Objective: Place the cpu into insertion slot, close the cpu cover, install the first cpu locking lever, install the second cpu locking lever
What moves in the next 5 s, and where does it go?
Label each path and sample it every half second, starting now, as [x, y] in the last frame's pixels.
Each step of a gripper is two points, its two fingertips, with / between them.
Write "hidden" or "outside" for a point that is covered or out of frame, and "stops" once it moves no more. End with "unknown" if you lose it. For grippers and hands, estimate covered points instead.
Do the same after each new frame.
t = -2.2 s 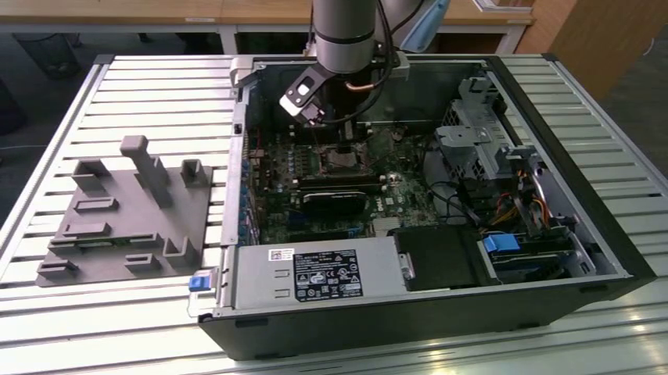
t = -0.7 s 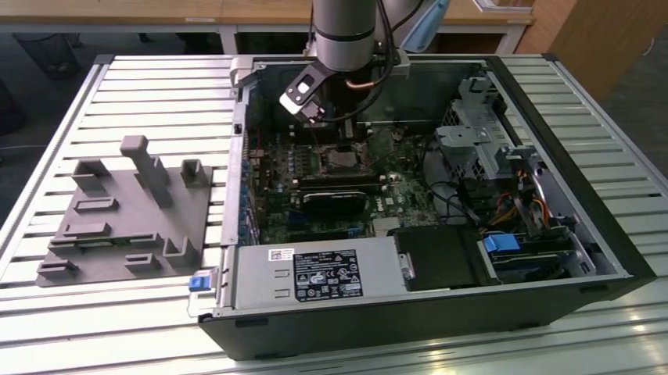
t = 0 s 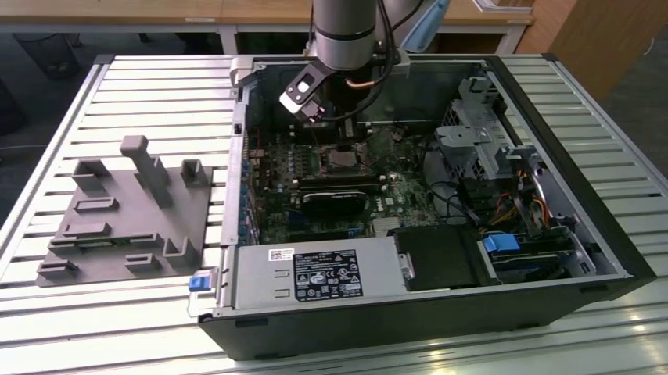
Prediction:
gripper: [344, 157]/[344, 157] [345, 156]/[344, 155] [345, 155]/[345, 155] [345, 154]/[345, 153] [345, 152]/[345, 151] [345, 147]/[345, 146] [346, 138]/[346, 138] [347, 135]/[347, 135] [347, 136]/[347, 136] [350, 137]/[350, 137] [356, 136]/[356, 136]

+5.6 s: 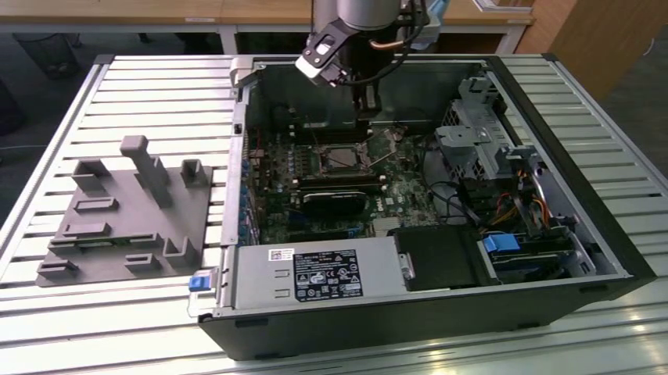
gripper: [361, 136]/[361, 136] [366, 136]/[366, 136] [374, 135]/[374, 135] [380, 136]/[380, 136] [380, 139]/[380, 139] [385, 141]/[385, 140] [387, 142]/[387, 142] [391, 143]/[391, 142] [394, 143]/[394, 143] stops

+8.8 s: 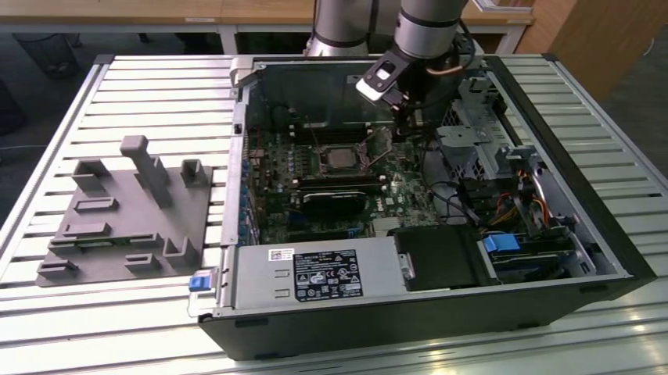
metal CPU socket cover: [378, 147] [377, 146] [376, 146] [374, 145] [373, 144] [371, 144] [368, 143] [366, 143] [363, 143] [361, 143] [358, 143]
gripper: [396, 147]/[396, 147] [395, 146]/[395, 146] [393, 146]/[393, 146] [391, 146]/[391, 146] [388, 147]/[388, 146] [384, 147]/[384, 146] [381, 147]/[381, 147] [376, 147]/[376, 147] [371, 148]/[371, 148] [367, 149]/[367, 148] [361, 150]/[361, 150]

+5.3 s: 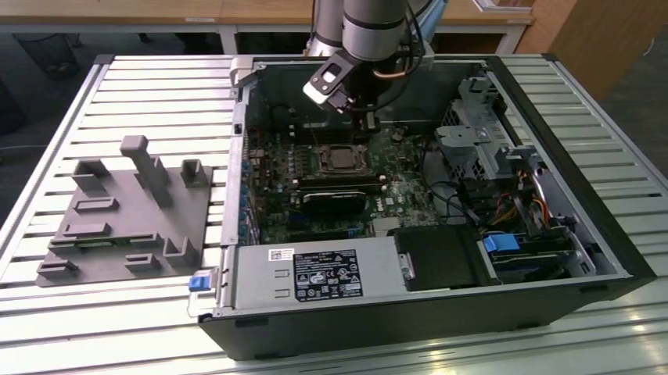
metal CPU socket cover: [356, 144] [355, 144] [353, 144] [352, 145] [350, 146] [348, 147] [346, 149] [345, 150] [343, 153] stops
gripper: [358, 151]/[357, 150] [356, 154]/[356, 153] [355, 155]/[354, 155] [353, 156]/[353, 155] [350, 156]/[350, 156] [347, 157]/[347, 156] [344, 157]/[344, 156] [342, 157]/[342, 157] [340, 158]/[340, 158] [338, 161]/[338, 161] [333, 163]/[333, 163]

